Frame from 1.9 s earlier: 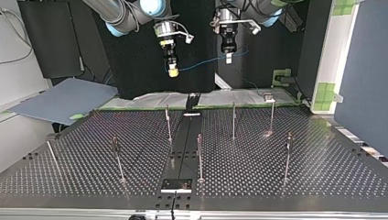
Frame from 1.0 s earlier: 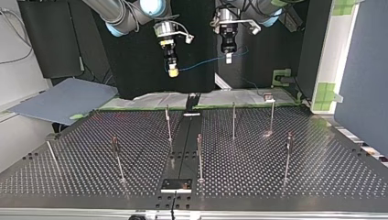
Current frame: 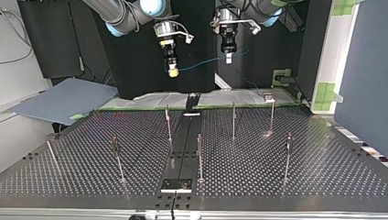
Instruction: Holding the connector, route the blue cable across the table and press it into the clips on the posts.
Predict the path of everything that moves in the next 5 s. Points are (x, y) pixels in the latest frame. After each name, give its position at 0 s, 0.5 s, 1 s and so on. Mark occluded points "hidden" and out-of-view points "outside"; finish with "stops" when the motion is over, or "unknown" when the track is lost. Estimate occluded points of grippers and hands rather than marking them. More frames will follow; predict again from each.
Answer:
blue cable with connector: (213, 59) (213, 59) (213, 59) (213, 59) (215, 57) (216, 57) (216, 57) (217, 58) (221, 67) (227, 70) (236, 78)
robot's left gripper: (229, 62) (229, 62) (229, 62) (229, 62) (230, 61) (230, 60) (230, 60) (231, 60) (236, 67) (244, 71) (253, 85)
robot's right gripper: (175, 73) (175, 73) (175, 73) (175, 73) (177, 69) (178, 63) (178, 62) (177, 64) (181, 78) (186, 93) (188, 97)

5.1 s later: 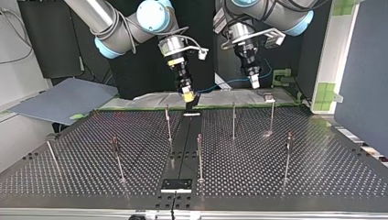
blue cable with connector: (238, 80) (247, 87) (255, 96) (264, 104) (273, 113) (280, 125) (286, 131) (287, 135) (287, 135) (286, 144) (286, 145)
robot's left gripper: (256, 87) (268, 91) (272, 100) (291, 111) (295, 121) (307, 131) (314, 139) (320, 145) (319, 150) (320, 162) (317, 163)
robot's right gripper: (190, 96) (196, 100) (209, 103) (216, 109) (223, 120) (227, 137) (233, 140) (233, 139) (232, 140) (228, 147) (228, 148)

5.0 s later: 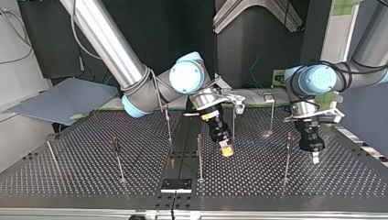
robot's left gripper: (317, 163) (314, 157) (308, 145) (306, 136) (304, 130) (301, 124) (282, 123) (278, 133) (273, 147) (269, 158) (270, 157)
robot's right gripper: (228, 148) (226, 145) (222, 142) (222, 141) (222, 141) (222, 141) (218, 143) stops

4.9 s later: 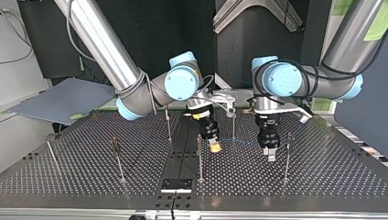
blue cable with connector: (280, 142) (280, 142) (280, 139) (279, 129) (274, 125) (269, 120) (267, 119) stops
robot's left gripper: (270, 157) (270, 155) (272, 146) (272, 137) (259, 116) (253, 107) (255, 109) (257, 115) (255, 118) stops

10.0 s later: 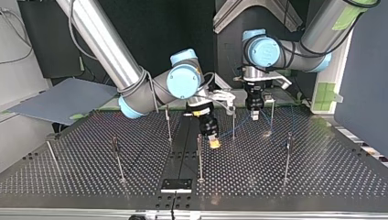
robot's right gripper: (215, 140) (215, 140) (212, 138) (211, 134) (210, 132) stops

